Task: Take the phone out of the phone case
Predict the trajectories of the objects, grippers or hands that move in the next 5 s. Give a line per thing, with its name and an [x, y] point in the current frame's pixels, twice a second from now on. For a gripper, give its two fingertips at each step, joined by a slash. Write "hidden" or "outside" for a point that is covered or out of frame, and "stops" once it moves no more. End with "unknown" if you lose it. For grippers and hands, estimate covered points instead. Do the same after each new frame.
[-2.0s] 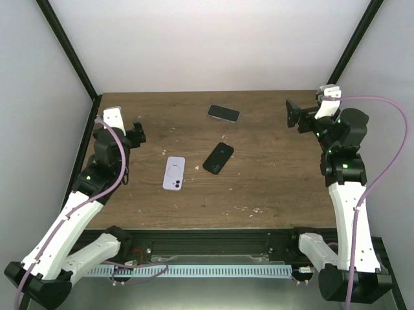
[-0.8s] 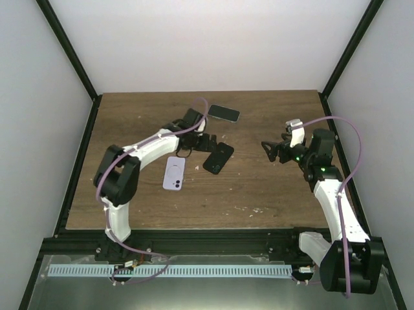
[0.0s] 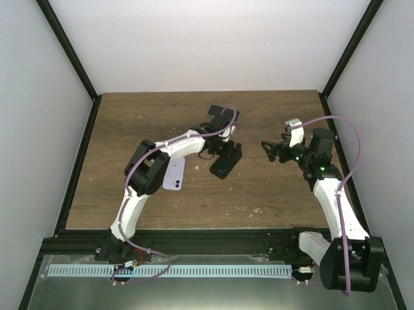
black phone case: [226, 163] [233, 170] [232, 176] [230, 174] [226, 163] [224, 160] [224, 160] [224, 161] [223, 165] [223, 166] [223, 169]
teal-edged phone: [226, 163] [233, 170] [232, 176] [230, 174] [226, 163] [224, 160] [224, 160] [224, 161] [223, 165] [223, 166] [223, 169]
robot's left gripper: [222, 151]/[240, 155] [232, 163]/[249, 170] [240, 184]/[254, 190] [239, 185]/[255, 190] [208, 164]/[224, 164] [191, 169]/[207, 171] [185, 182]/[203, 184] [186, 181]/[204, 183] [175, 180]/[193, 179] [170, 179]/[188, 176] [172, 178]/[190, 175]
robot's right gripper: [262, 143]/[282, 135] [265, 143]/[286, 133] [264, 144]/[284, 135] [265, 144]/[285, 135] [263, 145]/[283, 138] [241, 132]/[254, 125] [226, 149]/[239, 139] [228, 171]/[238, 158] [224, 174]/[233, 156] [223, 175]/[230, 157] [224, 180]/[229, 165]

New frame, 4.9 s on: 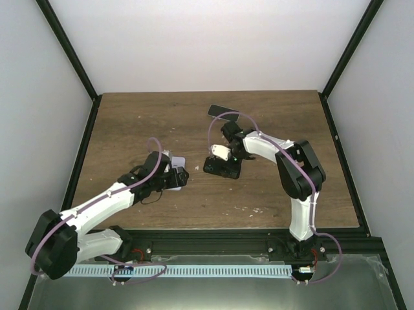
black phone case: [222, 167] [228, 182] [233, 196] [233, 200] [229, 200] [222, 197] [217, 186] [217, 191] [216, 190] [220, 147] [220, 141]
teal-edged phone: [222, 167] [228, 182] [233, 196] [233, 200] [229, 200] [222, 197] [217, 186] [217, 191] [216, 190] [220, 147] [220, 141]
robot's left gripper: [171, 178]/[188, 175] [194, 182]/[209, 193] [207, 191]/[217, 213] [218, 198]/[219, 210] [220, 201]/[220, 207] [211, 200]/[211, 202] [202, 191]/[203, 192] [204, 195]/[205, 197] [201, 181]/[206, 192] [168, 120]/[183, 127] [201, 128]/[205, 135]
robot's right gripper: [224, 177]/[229, 162] [231, 191]/[233, 175] [239, 205]/[238, 188] [239, 209]/[237, 192] [238, 209]/[235, 193] [234, 200]/[230, 178] [234, 186]/[234, 168] [232, 191]/[229, 179] [230, 186]/[229, 183] [237, 141]/[237, 139] [235, 150]/[235, 148]

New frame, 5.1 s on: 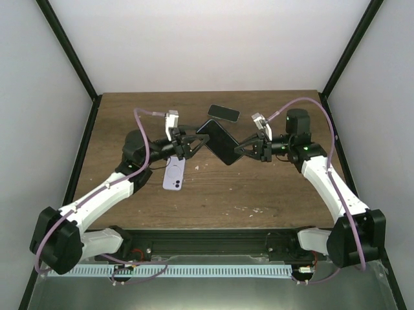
black phone case: [220, 142] [220, 144] [218, 150] [204, 169] [203, 179] [203, 181] [204, 184] [206, 186] [208, 187] stops
teal-edged phone: [220, 142] [220, 144] [218, 150] [204, 169] [203, 179] [203, 181] [204, 184] [206, 186] [208, 187] stops
robot's left gripper: [205, 129]/[208, 136] [211, 132]/[211, 134] [209, 139]/[209, 140] [197, 157]/[197, 159] [196, 168]/[196, 169] [197, 169]/[197, 170] [199, 172]/[199, 173] [203, 175]/[202, 176] stops
robot's right gripper: [235, 150]/[235, 148] [236, 151]/[235, 150] [237, 156]/[235, 147] [233, 185]/[232, 169] [225, 204]/[223, 194] [220, 199]/[218, 190] [220, 207]/[218, 199] [222, 209]/[220, 202] [225, 209]/[221, 201] [226, 206]/[223, 198] [227, 205]/[223, 196]

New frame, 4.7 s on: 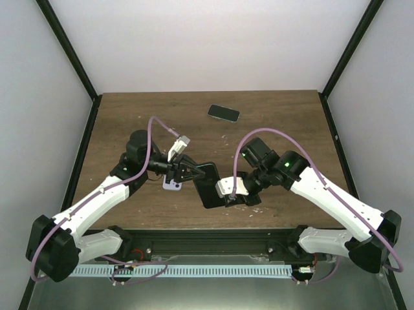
black phone case: [210, 185] [210, 187] [210, 187] [210, 186] [216, 179] [226, 176] [236, 176] [241, 178] [242, 178] [241, 178] [243, 170]
teal-edged phone: [210, 185] [210, 187] [210, 187] [210, 186] [215, 180] [225, 176] [235, 176] [240, 177] [240, 177] [237, 177] [229, 176]
robot's left gripper: [205, 175]/[205, 176] [206, 176]/[205, 177] [206, 176]/[206, 177] [207, 176]/[206, 177] [207, 166]/[208, 167] [190, 141]/[201, 144] [211, 178]/[222, 184] [226, 182]/[236, 191] [229, 186]/[236, 196] [233, 182]/[237, 190] [233, 179]/[233, 180]
robot's right gripper: [226, 205]/[223, 197] [228, 203]/[224, 194] [227, 198]/[225, 189] [216, 184]/[216, 173] [216, 177]/[216, 176] [232, 177]/[232, 177] [241, 177]/[242, 178] [245, 181]/[246, 181] stops

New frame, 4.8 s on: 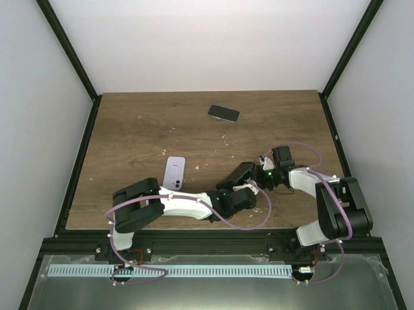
black phone case: [240, 178] [248, 159] [260, 147] [275, 156] [280, 159] stops
teal-edged phone: [235, 177] [220, 173] [207, 171] [203, 173] [202, 174] [201, 163] [198, 158] [203, 153] stops
robot's left gripper: [234, 181]/[234, 182] [224, 176]/[224, 176] [200, 181]/[201, 181] [196, 184]/[197, 185] [195, 185]/[196, 185] [198, 170]/[199, 171] [198, 165]/[199, 165] [204, 159]/[204, 160] [204, 162]/[209, 166] [203, 154]/[218, 164] [182, 157]/[200, 164]
robot's right gripper: [245, 180]/[246, 181] [255, 171]/[256, 171] [265, 148]/[266, 147] [286, 158]/[287, 158] [288, 148]/[297, 148] [274, 153]/[283, 149] [270, 153]/[278, 145] [270, 153]/[278, 145] [270, 153]/[278, 145] [271, 149]/[280, 142] [245, 126]/[260, 117]

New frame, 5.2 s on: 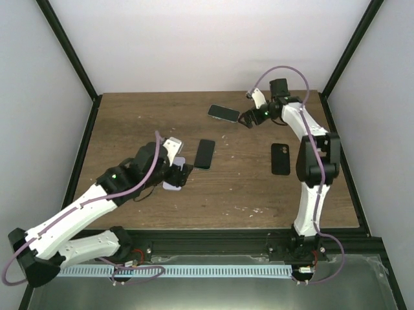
silver-edged phone: [224, 113] [224, 113] [220, 114] [213, 114] [209, 115] [209, 114] [208, 115] [216, 124] [233, 145] [239, 158] [239, 161]
robot's left gripper: [172, 157]/[192, 167] [154, 159]/[176, 166] [158, 159]/[178, 166] [158, 159]/[178, 166] [158, 159]/[178, 166] stops
robot's right gripper: [239, 121]/[253, 112] [231, 116]/[247, 110] [223, 117]/[237, 112] [215, 127]/[229, 118] [210, 130]/[221, 120] [210, 132]/[225, 123] [201, 126]/[218, 118] [207, 126]/[222, 120] [233, 165]/[250, 155] [236, 173]/[252, 161] [233, 164]/[247, 155]

